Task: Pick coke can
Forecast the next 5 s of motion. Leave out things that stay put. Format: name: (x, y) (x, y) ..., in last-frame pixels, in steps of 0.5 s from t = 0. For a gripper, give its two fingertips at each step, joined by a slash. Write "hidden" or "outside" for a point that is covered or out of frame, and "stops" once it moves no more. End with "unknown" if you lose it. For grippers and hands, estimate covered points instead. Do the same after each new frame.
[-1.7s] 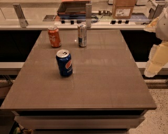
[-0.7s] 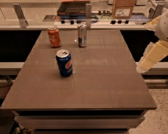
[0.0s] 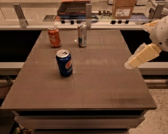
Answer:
robot gripper: (127, 66)/(143, 26) (119, 64)/(138, 28) (112, 62)/(132, 29) (105, 61)/(127, 30) (99, 59)/(122, 32) (93, 56)/(115, 31) (89, 55)/(110, 29) (86, 54)/(107, 30) (81, 53)/(102, 29) (76, 52)/(96, 28) (71, 53)/(89, 28)

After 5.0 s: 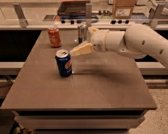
blue pepsi can: (64, 63) (62, 63) (60, 64) stops
robot gripper: (71, 53)/(89, 28) (69, 50)/(83, 32) (68, 47)/(76, 36) (71, 40)/(73, 37) (66, 41)/(72, 35) (62, 43)/(71, 33) (62, 40)/(66, 35) (61, 38)/(64, 36) (57, 40)/(64, 32) (53, 43)/(67, 29) (51, 46)/(71, 27)

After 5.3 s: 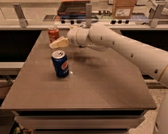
red coke can: (54, 37) (54, 37) (54, 37) (54, 37) (52, 38) (54, 38) (57, 38) (58, 35) (57, 30) (56, 24) (55, 19)
robot gripper: (51, 46)/(70, 27) (48, 46)/(67, 27) (45, 46)/(64, 27) (44, 44)/(61, 28) (44, 41)/(55, 30) (47, 39)/(54, 31) (51, 39)/(58, 32) (52, 35)/(58, 28) (51, 31)/(57, 23) (50, 26)/(56, 17) (49, 21)/(56, 12)

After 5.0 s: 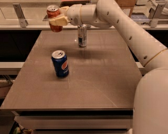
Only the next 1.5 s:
red coke can: (55, 19) (54, 15) (53, 11) (52, 8)
robot gripper: (49, 21)/(56, 12) (48, 17)/(55, 8) (47, 13)/(54, 4) (46, 11)/(53, 1)

